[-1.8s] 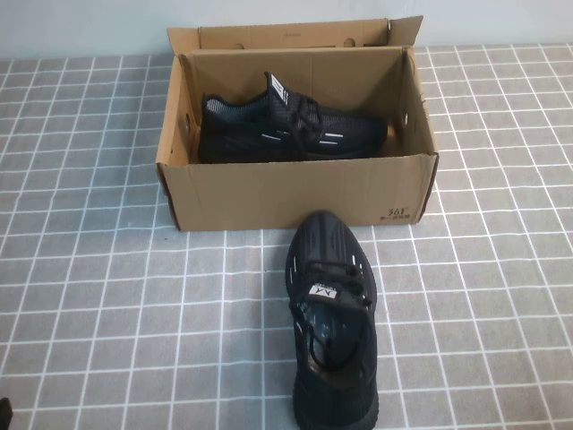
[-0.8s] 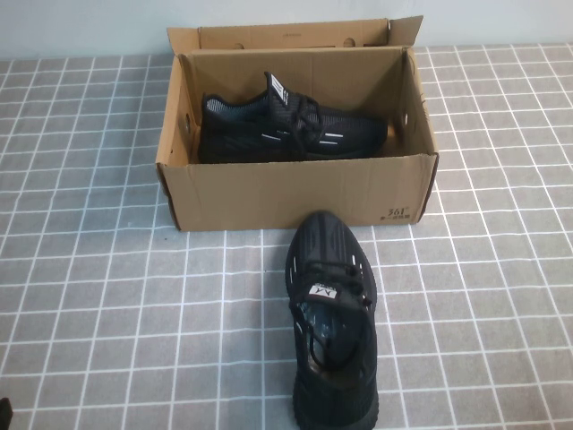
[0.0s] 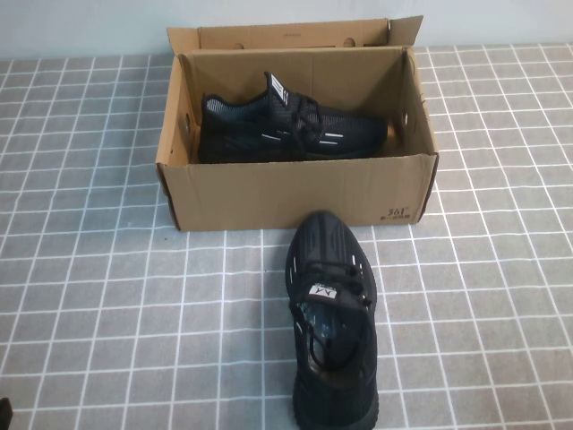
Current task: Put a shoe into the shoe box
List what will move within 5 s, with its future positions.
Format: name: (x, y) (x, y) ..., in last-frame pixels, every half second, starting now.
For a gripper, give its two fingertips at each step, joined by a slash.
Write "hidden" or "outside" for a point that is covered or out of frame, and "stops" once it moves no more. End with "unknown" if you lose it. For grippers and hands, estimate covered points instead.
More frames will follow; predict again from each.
black sneaker: (332, 322) (332, 322) (332, 322) (332, 322) (332, 322) (332, 322) (327, 324) (332, 324) (381, 267) (386, 284) (386, 296)
robot's right gripper: outside outside (550, 293)/(550, 293) (366, 309)/(367, 308) (312, 329)/(323, 284) (325, 304)/(335, 263) (316, 295)/(321, 276) (331, 283)/(332, 282) (378, 183)/(378, 182) (383, 186)/(383, 185) (385, 202)/(386, 200)

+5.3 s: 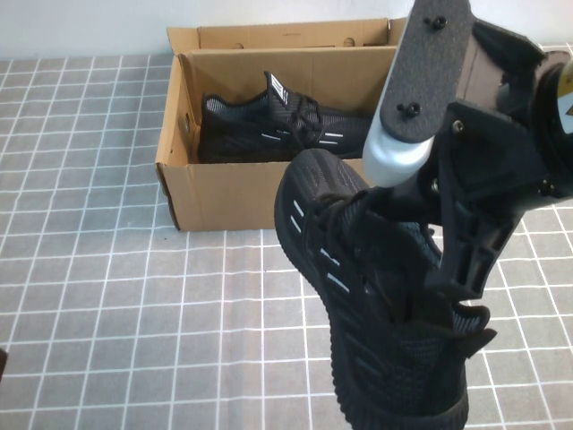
black sneaker: (380, 299) (365, 289) (361, 231) (359, 186) (364, 196) (369, 206) (371, 209) (364, 195) (341, 143) (317, 93) (307, 93)
robot's left gripper: outside (63, 276)/(63, 276) (186, 177)/(186, 177) (230, 119)/(233, 125) (269, 84)/(279, 130) (308, 118)/(314, 160) (350, 149)/(353, 192) (351, 164)/(351, 168) (332, 156)/(332, 159) (319, 37)/(320, 40) (312, 68)/(313, 70)
robot's right gripper: (382, 204)/(383, 203) (371, 199)/(372, 198) (398, 77)/(398, 76) (365, 113)/(365, 112) (351, 122)/(351, 121) (347, 122)/(346, 121) (341, 134)/(341, 133) (341, 139)/(340, 137) (390, 73)/(400, 26) (523, 79)/(523, 78) outside

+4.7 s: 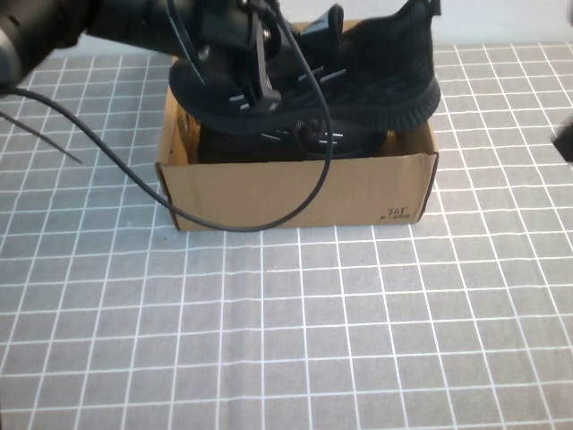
black sneaker: (309, 79) (306, 102) (311, 116) (318, 109) (314, 124) (310, 140) (310, 146) (312, 145) (315, 148) (316, 144) (315, 149)
robot's left gripper: (317, 52)/(318, 54) (314, 78)/(315, 80) (317, 99)/(318, 101) (324, 88)/(325, 90) (322, 118)/(323, 120) (321, 145)/(322, 147) (328, 147)/(328, 148) (329, 142)/(330, 144) (331, 154)/(332, 155) (331, 129)/(331, 131) (331, 156)/(332, 157)
robot's right gripper: (564, 146)/(565, 145) outside outside outside outside outside outside outside outside outside outside

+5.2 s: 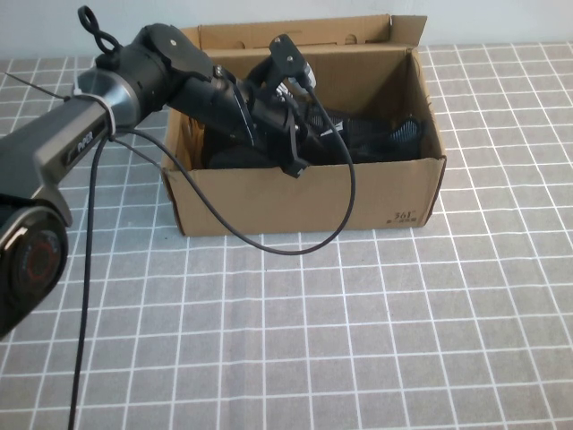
black sneaker: (315, 154) (315, 162) (314, 163) (310, 165) stops
robot's left gripper: (332, 157)/(333, 158) (324, 92)/(342, 118) (238, 74)/(265, 83) (218, 89)/(243, 96) (210, 83)/(237, 89) (208, 103)/(234, 109) (211, 103)/(236, 108) (227, 104)/(229, 104) (236, 88)/(237, 89) (221, 94)/(250, 102) (202, 29)/(238, 36)
robot's right gripper: outside outside outside outside (567, 229)/(567, 229) (550, 229)/(551, 229) (547, 230)/(547, 230) (542, 234)/(542, 234) (541, 232)/(541, 232) (539, 233)/(539, 233) (551, 249)/(551, 249)

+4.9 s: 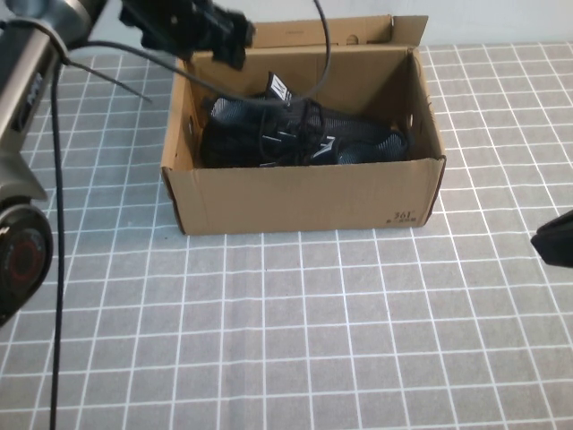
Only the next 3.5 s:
robot's left gripper: (202, 47)/(242, 56) outside outside outside outside (55, 413)/(55, 413) (56, 423)/(56, 423) (56, 423)/(56, 423)
robot's right gripper: (541, 247)/(541, 247) outside outside outside outside outside outside outside

